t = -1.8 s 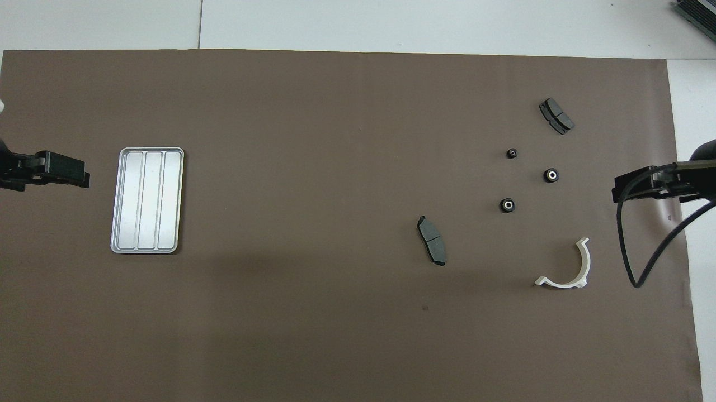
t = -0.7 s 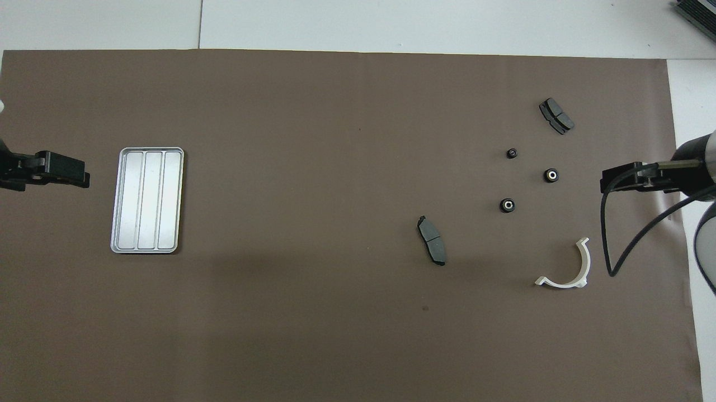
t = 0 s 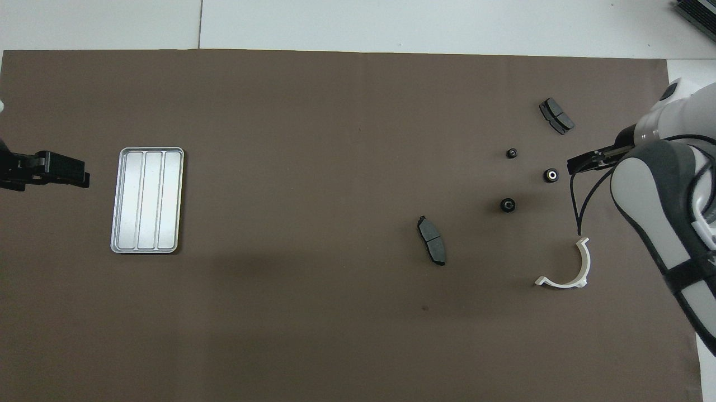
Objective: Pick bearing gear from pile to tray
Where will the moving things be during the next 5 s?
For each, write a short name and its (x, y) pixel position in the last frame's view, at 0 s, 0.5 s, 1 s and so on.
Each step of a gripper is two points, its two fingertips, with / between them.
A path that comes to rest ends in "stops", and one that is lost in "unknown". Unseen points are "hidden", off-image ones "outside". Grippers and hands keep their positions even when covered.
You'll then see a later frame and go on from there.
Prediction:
robot's right gripper: (615, 157)/(572, 167) (586, 162)/(549, 173) (576, 165)/(541, 176) (570, 166)/(541, 175) (562, 168)/(547, 173) (559, 164)/(546, 169) (522, 158)/(506, 159) (429, 178)/(413, 176) (364, 205)/(349, 202) (340, 215)/(326, 211) (359, 207)/(325, 197)

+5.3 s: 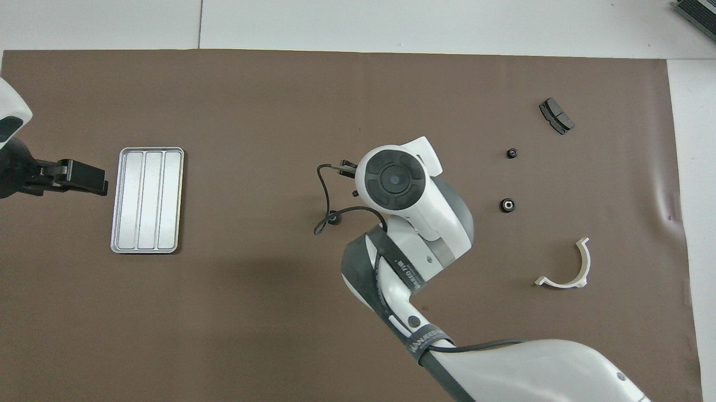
robot's left gripper: (98, 186)/(36, 187) (147, 186)/(86, 190) (284, 190)/(230, 195) (335, 195)/(289, 198) (353, 204)/(314, 207) (355, 212)/(317, 215) (350, 216)/(321, 217) (342, 219)/(328, 219) (339, 214)/(325, 215) (233, 166)/(218, 170) (148, 185)/(133, 187)
robot's right gripper: (399, 183)/(359, 170) (505, 151)/(460, 150) (545, 162)/(506, 173) (536, 189)/(500, 200) (529, 197)/(498, 207) (520, 200)/(496, 208) (518, 202)/(497, 208) (513, 202)/(499, 206) (500, 188)/(485, 188) (438, 191)/(423, 189) (362, 199)/(347, 195)

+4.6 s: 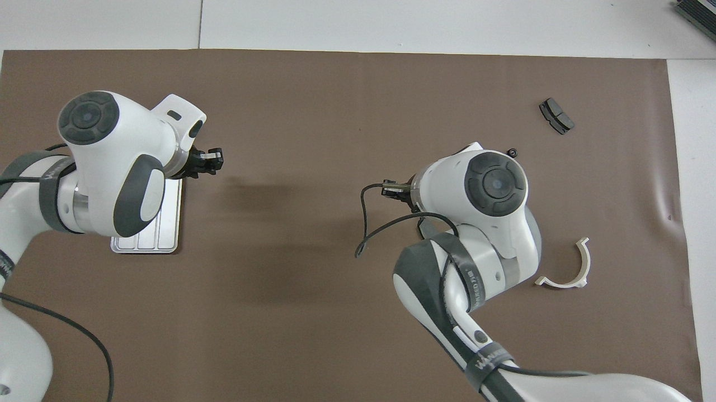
robot's left gripper: (210, 166)/(195, 169) (145, 190)/(130, 192) (161, 193)/(132, 196) (200, 169)/(159, 175) (293, 176)/(253, 180) (348, 186)/(312, 186) (350, 197)/(318, 195) (348, 201)/(321, 200) (347, 204)/(325, 202) (344, 205)/(328, 203) (329, 193)/(315, 192)
robot's right gripper: (415, 195)/(399, 192) (349, 202)/(335, 197) (344, 204)/(331, 200) (369, 198)/(334, 186) (488, 151)/(446, 143) (551, 143)/(510, 150) (536, 147)/(499, 154) (531, 147)/(501, 154) (525, 152)/(502, 158) (518, 152)/(510, 155) (521, 147)/(512, 149)

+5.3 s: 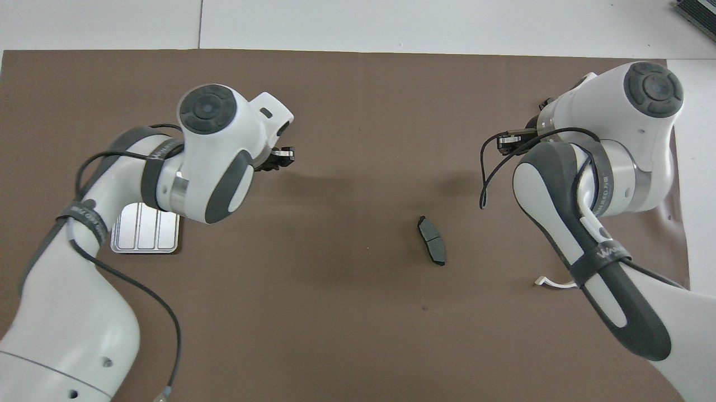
robot's left gripper: (279, 163)/(264, 164) (150, 180)/(135, 180) (147, 226)/(132, 225) (153, 219)/(117, 217) (226, 181)/(184, 184) (324, 176)/(284, 179) (358, 192)/(324, 190) (357, 205)/(326, 202) (358, 210)/(332, 208) (354, 210)/(337, 208) (348, 209)/(338, 208)
robot's right gripper: (518, 148)/(507, 149) (438, 172)/(428, 171) (362, 200)/(352, 198) (351, 212)/(339, 210) (377, 200)/(338, 191) (471, 148)/(428, 138) (561, 137)/(512, 129) (639, 159)/(583, 151) (700, 196)/(638, 187) (710, 199)/(646, 191) (703, 199)/(640, 192)

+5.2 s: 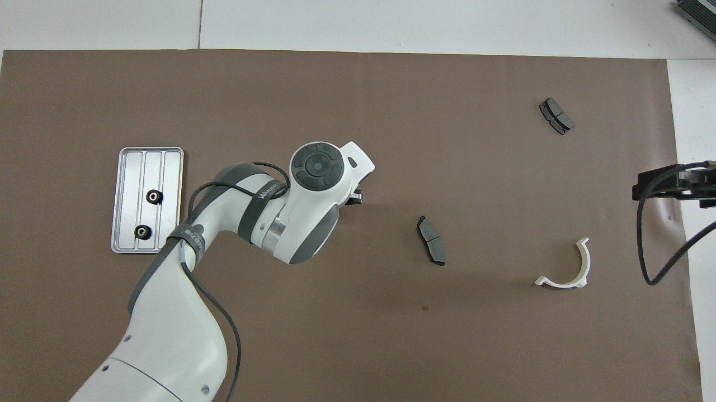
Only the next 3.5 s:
robot's left gripper: (335, 196)/(325, 196) (198, 161)/(188, 161) (129, 186)/(119, 184) (139, 195)/(114, 189) (106, 170)/(58, 165) (79, 181)/(17, 178) (81, 188)/(17, 183) (86, 166)/(23, 161)

